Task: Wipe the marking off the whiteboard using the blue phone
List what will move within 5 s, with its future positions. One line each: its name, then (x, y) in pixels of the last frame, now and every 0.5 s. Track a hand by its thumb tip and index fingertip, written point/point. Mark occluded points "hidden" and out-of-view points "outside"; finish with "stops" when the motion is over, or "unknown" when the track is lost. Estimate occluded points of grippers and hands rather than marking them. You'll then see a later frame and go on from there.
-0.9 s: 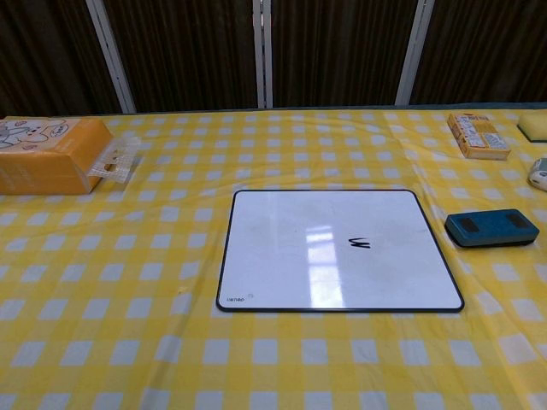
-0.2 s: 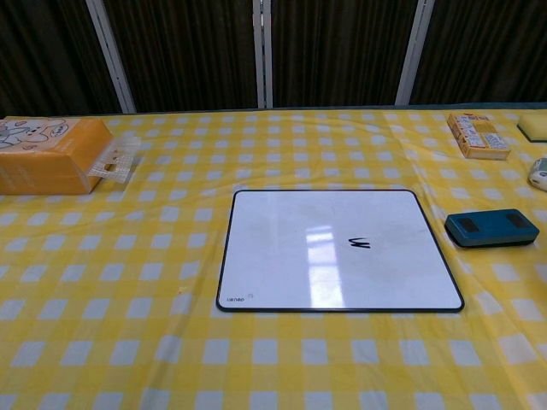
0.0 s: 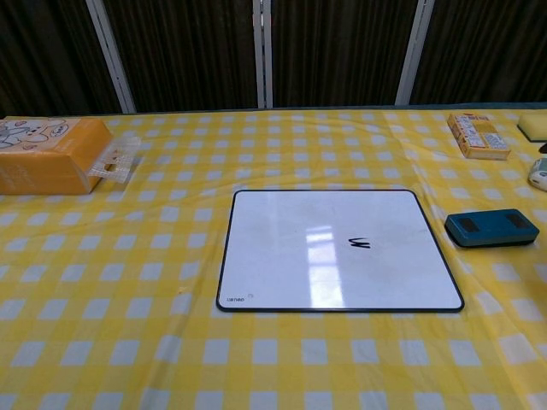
blue phone-shaped eraser: (491, 228) (491, 228) (491, 228) (491, 228) (487, 229) (469, 216) (439, 183) (339, 205) (300, 240) (327, 236) (361, 230)
grey five-fingered robot hand: (545, 225)/(539, 151) (535, 235)/(490, 181) (514, 239)/(479, 195) (505, 243)/(475, 206) (494, 243)/(471, 213) (473, 231)/(456, 201) (445, 200)/(427, 165) (345, 221)/(331, 185) (303, 255)/(290, 222) (328, 250)/(316, 219) (362, 243)/(350, 214)

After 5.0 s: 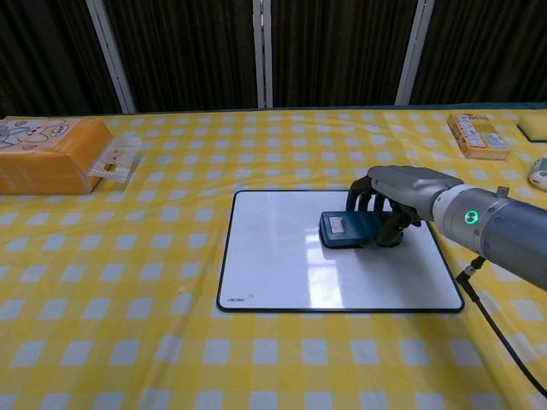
blue phone-shaped eraser: (361, 230) (327, 251) (338, 241) (382, 229) (334, 258) (356, 245) (423, 222) (469, 207) (482, 224) (480, 232) (479, 233)
grey five-fingered robot hand: (362, 243)/(350, 214) (327, 267)/(314, 233) (339, 257)/(326, 225) (382, 245)/(370, 213) (336, 275)/(321, 240) (357, 261)/(344, 227) (424, 237)/(410, 206) (470, 223)/(454, 188) (485, 239)/(467, 206) (509, 234)/(477, 169) outside

